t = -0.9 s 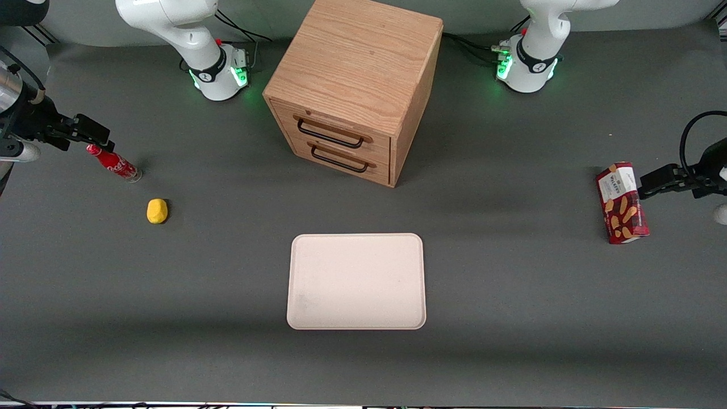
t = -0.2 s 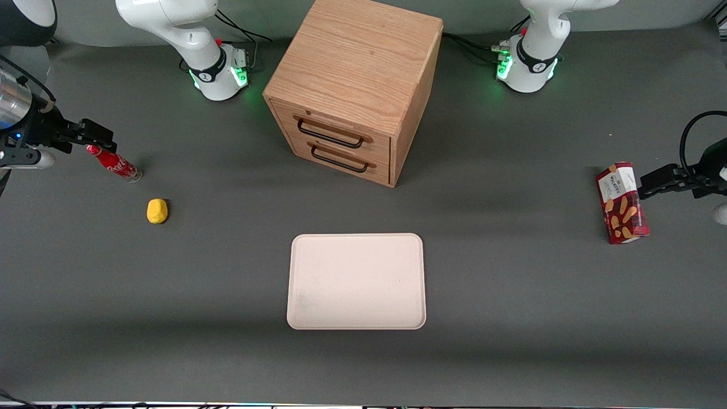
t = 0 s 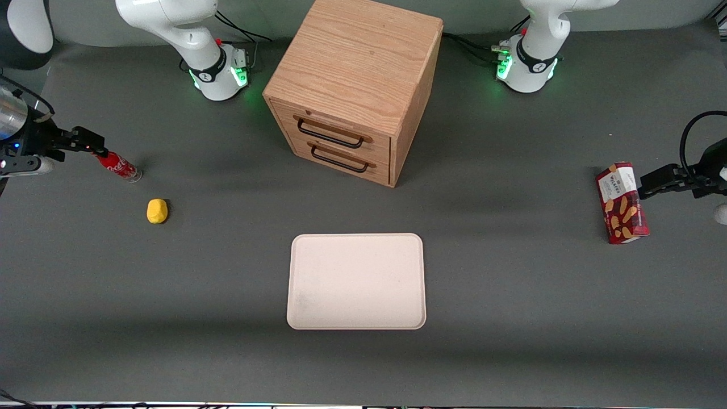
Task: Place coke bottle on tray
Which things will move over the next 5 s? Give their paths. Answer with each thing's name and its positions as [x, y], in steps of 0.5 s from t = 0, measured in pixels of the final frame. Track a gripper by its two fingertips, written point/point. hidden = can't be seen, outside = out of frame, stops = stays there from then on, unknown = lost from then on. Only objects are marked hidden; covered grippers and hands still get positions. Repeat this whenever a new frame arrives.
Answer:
red coke bottle: [116, 164] [116, 164] [116, 164] [116, 164] [116, 164] [116, 164] [111, 164] [100, 164] [89, 165] [85, 171] [132, 206]
left gripper: [107, 155]/[103, 140] [91, 149]/[87, 134] [101, 149]/[99, 135] [110, 150]/[106, 135] [108, 152]/[107, 138] [103, 153]/[105, 141] [95, 153]/[98, 143] [81, 153]/[85, 142] [68, 152]/[73, 141] [57, 157]/[64, 146] [110, 193]/[116, 183]

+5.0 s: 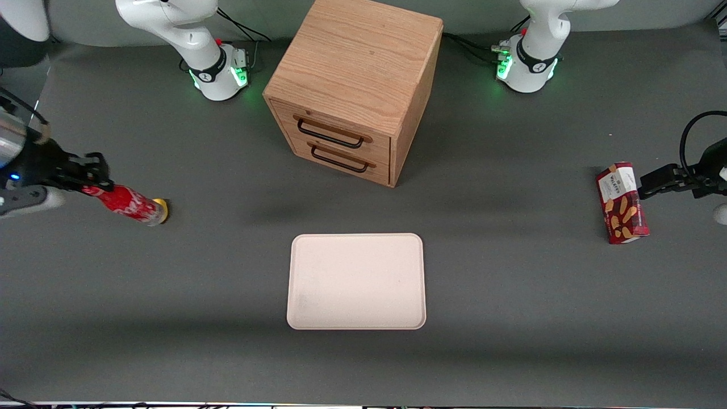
red coke bottle: [126, 203] [212, 235] [244, 259] [275, 283] [300, 302] stops
left gripper: [103, 191]/[109, 181] [197, 225]/[203, 215] [232, 251]/[238, 240] [267, 276]/[273, 265] [294, 296]/[301, 284] [296, 301]/[304, 284] [297, 306]/[308, 285] [297, 309]/[310, 285] [286, 306]/[303, 282] [250, 282]/[268, 257] [204, 229]/[214, 208]

